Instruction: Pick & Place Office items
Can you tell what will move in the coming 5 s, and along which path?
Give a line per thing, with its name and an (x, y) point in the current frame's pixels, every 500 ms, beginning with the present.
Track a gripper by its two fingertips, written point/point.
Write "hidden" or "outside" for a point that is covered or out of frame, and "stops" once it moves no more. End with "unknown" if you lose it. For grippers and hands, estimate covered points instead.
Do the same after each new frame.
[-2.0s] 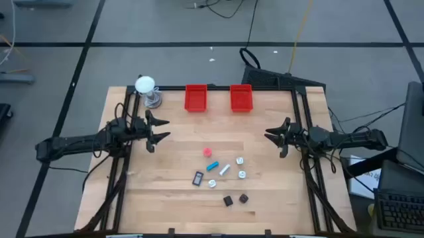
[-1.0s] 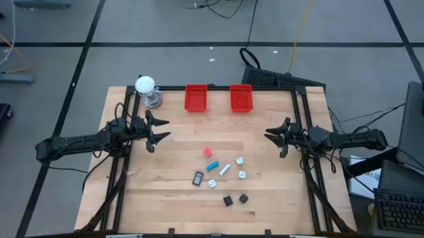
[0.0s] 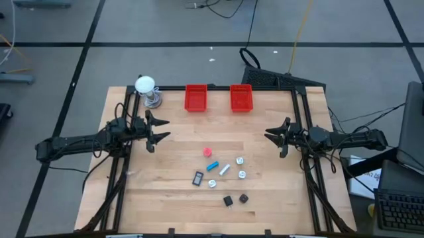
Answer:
robot's right gripper: (264, 136)/(264, 133) (264, 136)/(264, 133) (264, 136)/(264, 133) (264, 136)/(264, 133) (262, 143)/(262, 140) (256, 157)/(255, 145) (245, 160)/(245, 148) (240, 165)/(239, 153) (240, 167)/(239, 156) stops

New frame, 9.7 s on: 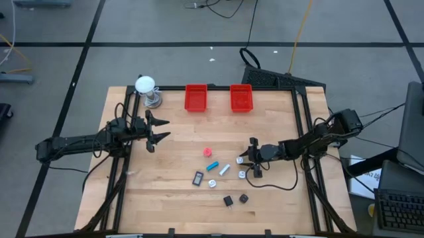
small white die: (240, 161) (239, 160) (239, 160) (236, 159) (228, 150) (228, 121) (230, 93) (236, 90) stops
robot's right gripper: (239, 163)/(238, 157) (239, 163)/(238, 157) (238, 163)/(238, 157) (235, 162)/(235, 156) (228, 153)/(228, 147) (217, 124)/(218, 118) (232, 90)/(235, 87) (235, 91)/(238, 88) stops

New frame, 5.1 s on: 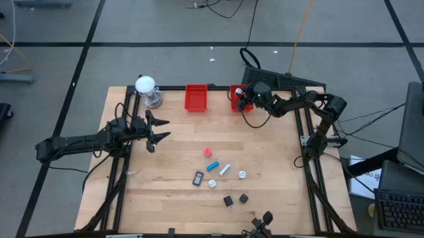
robot's right gripper: (236, 93)/(240, 90) (237, 96)/(241, 93) (238, 98)/(241, 95) (237, 98)/(241, 94) (236, 94)/(241, 89) (226, 121)/(227, 113) (241, 168)/(239, 156) (246, 177)/(240, 167) (241, 178)/(235, 170) (243, 180)/(238, 174) (243, 180)/(239, 173)

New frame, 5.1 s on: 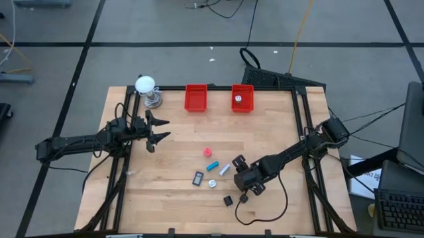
robot's right gripper: (243, 180)/(238, 173) (245, 182)/(240, 175) (247, 180)/(242, 173) (248, 179)/(243, 173) (240, 173)/(235, 167) (241, 175)/(238, 167) (240, 171)/(238, 163) stops

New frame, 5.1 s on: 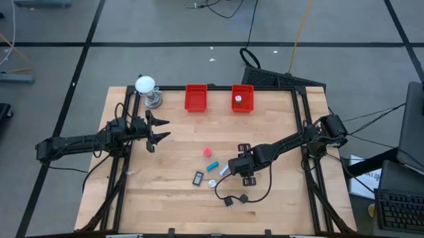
robot's right gripper: (241, 170)/(241, 164) (238, 168)/(238, 162) (231, 137)/(230, 131) (234, 91)/(235, 86) (242, 94)/(244, 89) (246, 103)/(248, 99) (248, 106)/(250, 102) (248, 109)/(249, 105) (247, 108)/(249, 102) (248, 113)/(250, 108) (247, 143)/(247, 137)

